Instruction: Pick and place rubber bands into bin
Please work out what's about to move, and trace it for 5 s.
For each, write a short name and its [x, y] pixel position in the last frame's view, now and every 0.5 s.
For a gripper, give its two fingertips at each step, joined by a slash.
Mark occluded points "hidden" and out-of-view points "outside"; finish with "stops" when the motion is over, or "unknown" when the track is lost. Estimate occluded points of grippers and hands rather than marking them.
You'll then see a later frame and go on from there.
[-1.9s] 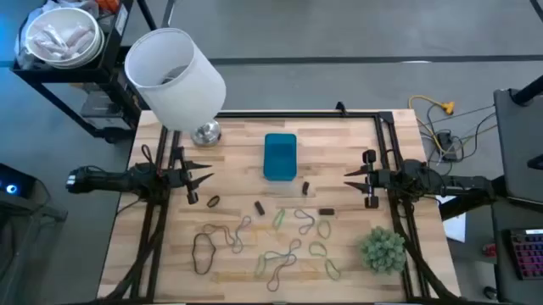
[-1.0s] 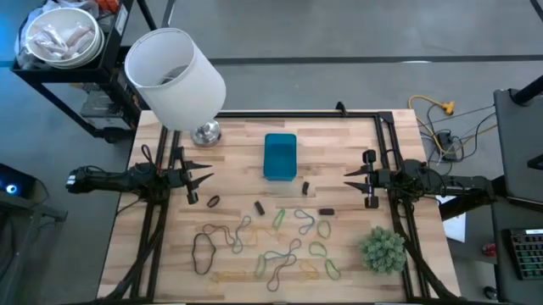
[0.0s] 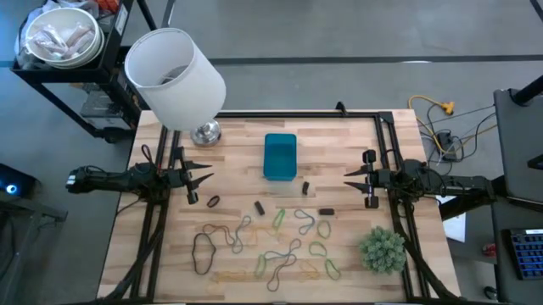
robot's left gripper: [214, 168]/[215, 174] [214, 168]/[215, 174] [214, 168]/[215, 174] [214, 168]/[215, 174] [213, 168]/[213, 174] [215, 172]/[216, 178] [219, 175]/[220, 180] [220, 172]/[221, 177] [217, 171]/[218, 177] [232, 185]/[230, 192] [240, 206]/[239, 212]
robot's right gripper: [344, 182]/[343, 177] [344, 182]/[343, 177] [344, 182]/[343, 177] [343, 182]/[343, 176] [346, 180]/[346, 174] [343, 183]/[343, 177] [343, 183]/[342, 178] [335, 186]/[334, 180] [330, 181]/[329, 176] [326, 182]/[326, 176] [324, 191]/[323, 186]

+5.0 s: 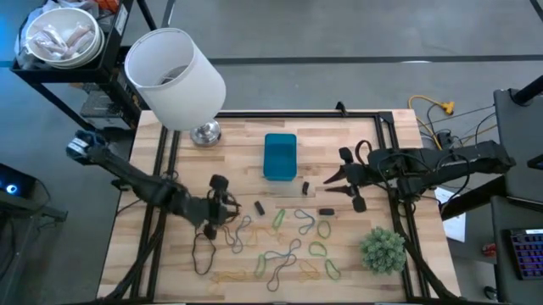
black oval rubber band: hidden [213, 202] [213, 202] [213, 202] [213, 202] [214, 201] hidden hidden hidden [274, 163] [282, 162]
robot's left gripper: [240, 206]/[239, 212] [219, 209]/[220, 214] [216, 204]/[217, 209] [214, 204]/[216, 209] [211, 201]/[213, 206] [214, 202]/[216, 207] [214, 205]/[214, 205] [231, 205]/[231, 205] [261, 181]/[261, 181] [276, 163]/[276, 163] [281, 159]/[281, 161]
robot's right gripper: [324, 191]/[323, 186] [319, 207]/[317, 203] [313, 215]/[311, 211] stops

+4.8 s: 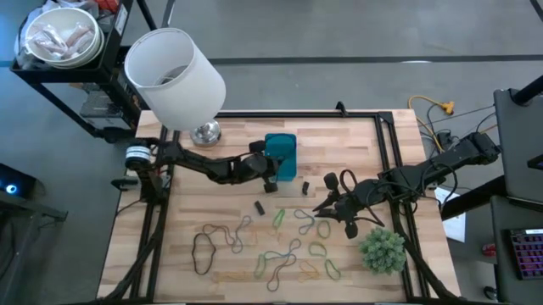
robot's left gripper: [281, 160]/[281, 160] [279, 157]/[280, 161] [261, 178]/[261, 183] [241, 205]/[241, 211] [233, 200]/[235, 204] [232, 207]/[234, 211] stops
robot's right gripper: [314, 215]/[313, 212] [315, 215]/[313, 212] [316, 219]/[315, 215] [320, 220]/[319, 217] [318, 221]/[318, 218] [323, 220]/[323, 217] [326, 215]/[326, 212] [327, 209]/[327, 207] [325, 206]/[325, 206] [307, 189]/[307, 189] [287, 160]/[287, 160]

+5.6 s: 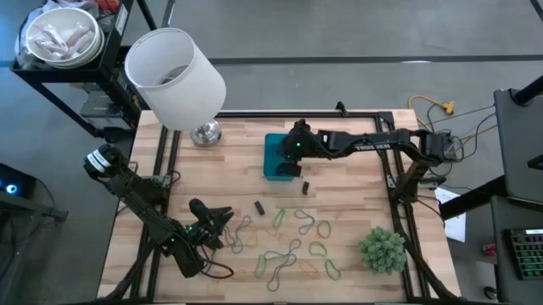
wide black rubber band: [260, 208] [260, 208] [260, 208] [260, 208] [260, 208] [260, 208] [267, 204] [272, 175] [277, 158] [282, 158] [284, 159]
robot's left gripper: [231, 208]/[233, 212] [235, 217]/[235, 222] [243, 215]/[243, 220] [253, 205]/[253, 209] [259, 203]/[258, 207] [260, 204]/[260, 205] [266, 200]/[266, 200] [268, 167]/[268, 167] [273, 150]/[273, 150] [282, 152]/[282, 152] [280, 148]/[280, 148]
robot's right gripper: [283, 151]/[283, 149] [280, 161]/[281, 154] [286, 195]/[285, 188] [291, 218]/[290, 213] [295, 225]/[294, 221] [295, 224]/[294, 221] [296, 223]/[296, 219] stops

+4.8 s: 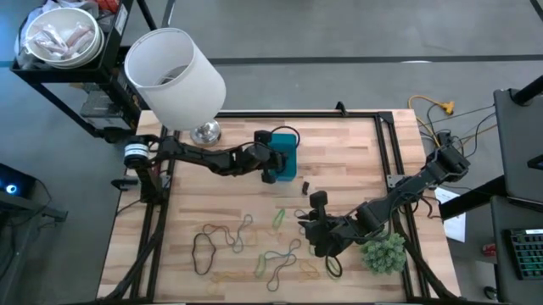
robot's left gripper: [281, 150]/[281, 150] [279, 148]/[279, 150] [273, 150]/[273, 154] [255, 172]/[255, 176] [239, 196]/[238, 201] stops
robot's right gripper: [299, 221]/[299, 218] [299, 221]/[299, 218] [303, 216]/[302, 213] [308, 201]/[308, 198] [304, 199]/[305, 191] [303, 196]/[305, 189] stops

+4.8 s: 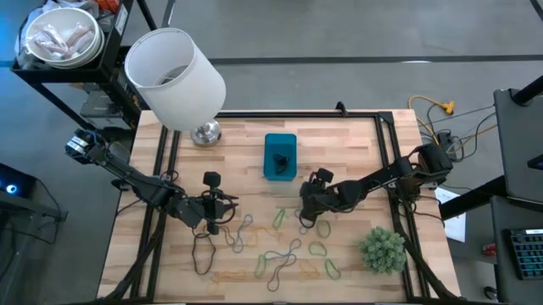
small black rubber band: [305, 188] [305, 188] [305, 188] [305, 188] [304, 190] [302, 191] hidden hidden hidden [279, 161] [280, 159]
robot's right gripper: [303, 194]/[306, 187] [303, 194]/[306, 187] [303, 193]/[306, 187] [306, 190]/[306, 190] [306, 192]/[307, 192] [304, 195]/[304, 195] [302, 193]/[302, 193] [298, 189]/[298, 189] [290, 175]/[290, 175] [280, 162]/[280, 162] [283, 160]/[283, 160]

